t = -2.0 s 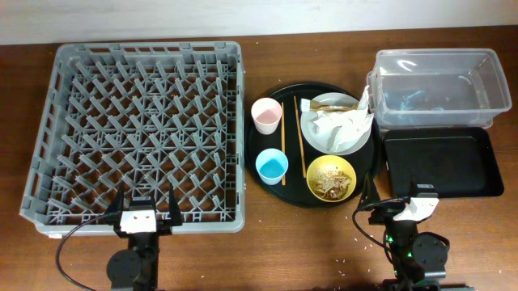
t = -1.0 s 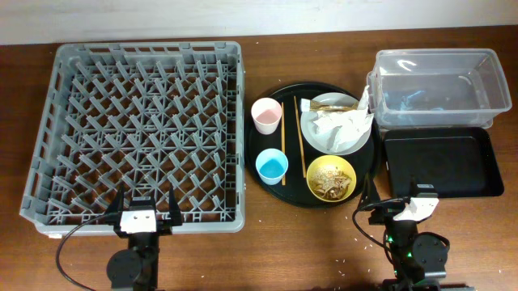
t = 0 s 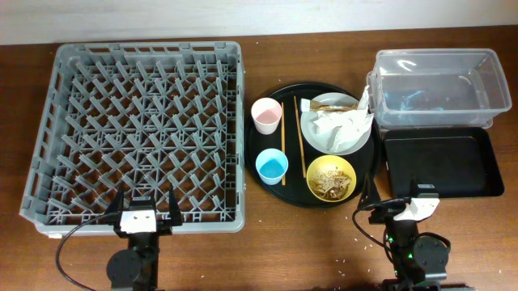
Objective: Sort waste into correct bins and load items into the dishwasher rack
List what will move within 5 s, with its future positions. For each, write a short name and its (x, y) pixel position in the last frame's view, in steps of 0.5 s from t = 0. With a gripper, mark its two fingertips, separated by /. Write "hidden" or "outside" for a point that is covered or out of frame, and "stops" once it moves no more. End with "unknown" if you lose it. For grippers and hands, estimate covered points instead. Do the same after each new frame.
crumpled white napkin: (344, 124) (344, 124) (344, 124) (344, 124) (344, 124) (345, 123) (347, 121) (350, 120) hidden (432, 96) (422, 99)
gold wrapper: (329, 106) (329, 106) (329, 106) (329, 106) (329, 106) (329, 111) (329, 124) (329, 137) (362, 96) (412, 84) (398, 87)
robot's right gripper: (368, 173)/(409, 174) (370, 166)/(414, 161) (356, 103)/(398, 94) (325, 68)/(356, 65) (318, 90)/(349, 110) (327, 93)/(352, 117) (331, 114)/(348, 129) (337, 123)/(337, 123) (388, 47)/(389, 47) (423, 67)/(427, 70) (389, 57)/(422, 76)

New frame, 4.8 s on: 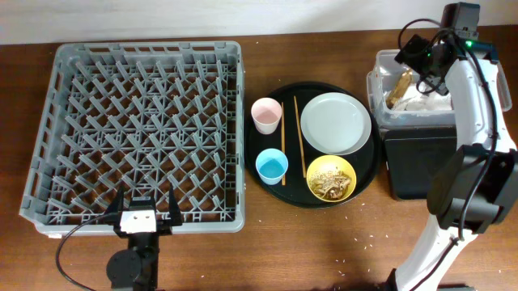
yellow bowl: (331, 179) (331, 179) (331, 179) (331, 179) (334, 174) (336, 152) (379, 131) (418, 134) (440, 141) (450, 145) (449, 145)
robot's right gripper: (400, 58)/(430, 80) (347, 106)/(383, 113) (301, 154)/(322, 156) (302, 162)/(315, 163) (309, 170)/(311, 170) (310, 152)/(311, 152) (361, 121)/(361, 121) (415, 119)/(415, 119) (428, 135)/(428, 135) (459, 138)/(459, 139) (460, 135)/(459, 135)

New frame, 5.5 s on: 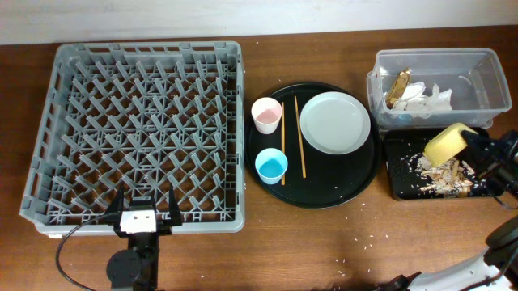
yellow bowl: (448, 144) (423, 145) (374, 160) (342, 173) (338, 176) stops
blue cup: (271, 166) (271, 166) (271, 166) (271, 166) (271, 165) (272, 164) (273, 163) (306, 118) (308, 106) (301, 96) (272, 97)
robot's left gripper: (123, 188)/(168, 185) (123, 188)/(168, 185) (123, 188)/(168, 185) (123, 188)/(168, 185) (123, 188)/(168, 185) (123, 188)/(168, 185) (123, 188)/(168, 185) (130, 176)/(176, 178) (149, 115)/(190, 119) (223, 110)/(227, 121) (231, 119)/(239, 114)
robot's right gripper: (463, 132)/(463, 132) (456, 133)/(456, 134) (353, 153)/(353, 153) (316, 174)/(316, 174) (305, 170)/(323, 170) (281, 151)/(298, 151) (283, 164)/(283, 164) (326, 114)/(326, 114) (320, 109)/(320, 109) (316, 101)/(316, 101) (283, 93)/(283, 93)

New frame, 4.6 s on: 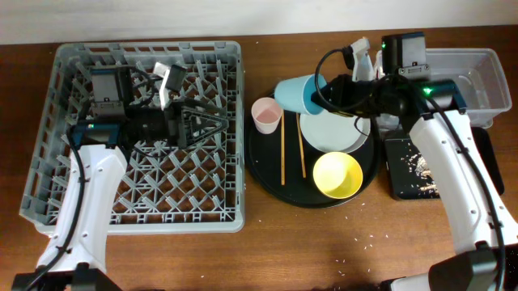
blue cup: (300, 94) (265, 97) (243, 97) (235, 96) (227, 101) (220, 98) (214, 106) (214, 140) (214, 170) (217, 177) (218, 177)
robot's left gripper: (225, 113)/(226, 121) (229, 116)/(238, 110) (231, 107)/(237, 101) (234, 108)/(236, 101) (233, 106)/(234, 99) (233, 103)/(234, 99) (210, 90)/(213, 86) (189, 114)/(213, 110) (202, 168)/(227, 170) (201, 175)/(232, 178) (194, 135)/(228, 135)
robot's right gripper: (312, 97)/(313, 97) (276, 96)/(276, 96) (254, 98)/(254, 98) (248, 96)/(248, 96) (232, 106)/(232, 106) (224, 104)/(236, 105) (292, 80)/(308, 92) (315, 120)/(343, 130) (327, 130)/(361, 137) (327, 126)/(359, 132) (294, 84)/(321, 90)

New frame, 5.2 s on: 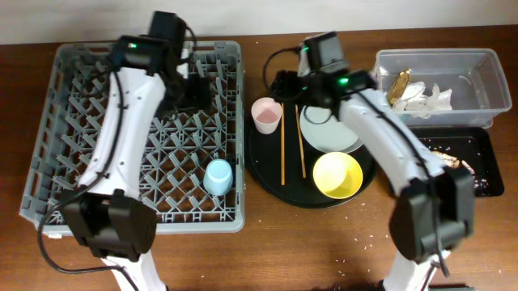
pink cup: (266, 115) (279, 98) (292, 81) (265, 84) (240, 90) (239, 87) (225, 92) (210, 108) (215, 126) (220, 140) (220, 137)
robot's left gripper: (171, 111)/(206, 105) (167, 109)/(201, 102) (211, 92)/(237, 83) (244, 99)/(243, 89) (242, 97)/(240, 89) (244, 98)/(243, 92) (225, 108)/(232, 100) (194, 110)/(218, 111) (199, 138)/(223, 142) (201, 121)/(237, 127) (287, 129)/(320, 144)
robot's right gripper: (272, 90)/(295, 93) (284, 113)/(284, 113) (303, 84)/(303, 84) (272, 88)/(272, 88) (243, 90)/(243, 90) (237, 90)/(244, 92) (280, 82)/(296, 92) (319, 102)/(341, 113) (322, 109)/(346, 118) (324, 109)/(349, 118) (431, 90)/(463, 111)

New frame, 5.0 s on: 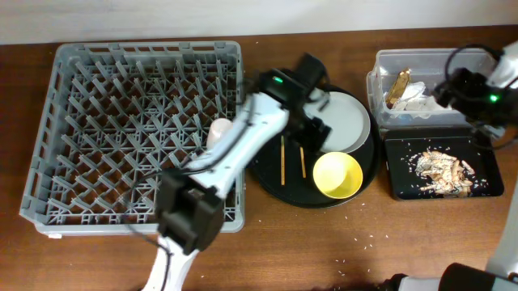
yellow bowl: (338, 175) (336, 172) (309, 141) (217, 45) (199, 44) (206, 57) (205, 61) (201, 61) (202, 63) (210, 69) (219, 74)
robot's left gripper: (287, 129)/(320, 144) (308, 164)/(316, 169) (300, 130)/(300, 130) (179, 30)/(179, 30) (184, 49)/(184, 49) (195, 61)/(195, 61) (194, 62)/(194, 62) (190, 62)/(190, 62) (191, 66)/(191, 66) (193, 70)/(204, 73) (204, 78)/(221, 85)
robot's right gripper: (431, 90)/(463, 111) (443, 102)/(478, 127) stops

